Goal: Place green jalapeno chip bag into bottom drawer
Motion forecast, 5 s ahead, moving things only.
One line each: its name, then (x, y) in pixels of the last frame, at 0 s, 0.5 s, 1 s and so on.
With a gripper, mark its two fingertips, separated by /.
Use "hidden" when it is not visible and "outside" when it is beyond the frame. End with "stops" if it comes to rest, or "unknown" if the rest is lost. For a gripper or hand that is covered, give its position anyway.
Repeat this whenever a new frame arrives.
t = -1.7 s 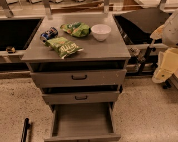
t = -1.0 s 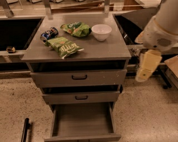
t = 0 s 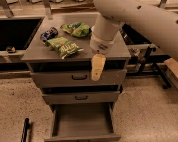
green Kettle jalapeno chip bag: (63, 47) (63, 47) (63, 47) (63, 47) (63, 48) (63, 48) (63, 48) (63, 47) (63, 46) (63, 44) (59, 43)
robot gripper: (95, 79)/(95, 68) (91, 70)/(91, 60) (81, 61)/(81, 51) (71, 56)/(72, 45) (69, 57)/(70, 46) (66, 58)/(67, 46) (65, 58)/(66, 46) (65, 58)/(66, 47) (64, 55)/(65, 49) (64, 51)/(65, 47) (61, 52)/(62, 47)

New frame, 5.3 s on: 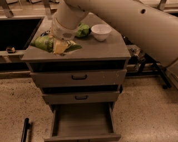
green Kettle jalapeno chip bag: (56, 45) (63, 64) (68, 72) (71, 89) (75, 105) (76, 103) (78, 101) (81, 103) (81, 104) (80, 104) (80, 105)
robot gripper: (58, 54)/(59, 50) (63, 72)/(64, 68) (65, 79)/(66, 75) (70, 95)/(70, 90) (74, 111)/(73, 105) (76, 110)/(75, 101) (78, 108)/(77, 96) (80, 110)/(81, 97) (80, 112)/(82, 99) (79, 112)/(81, 99) (81, 113)/(81, 101)

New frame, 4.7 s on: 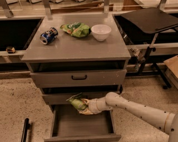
green Kettle jalapeno chip bag: (80, 104) (80, 106) (80, 107) (83, 107) (88, 105) (87, 107) (86, 112) (85, 118) (87, 123) (87, 125) (88, 127)
robot gripper: (79, 112)/(81, 100) (82, 113)/(81, 101) (84, 115)/(81, 103) (90, 115)/(84, 103) (95, 113)/(90, 101) (94, 114)/(89, 102) (91, 118)/(87, 107) (90, 124)/(86, 113) (91, 130)/(88, 119) (91, 132)/(89, 120) (90, 135)/(89, 121)

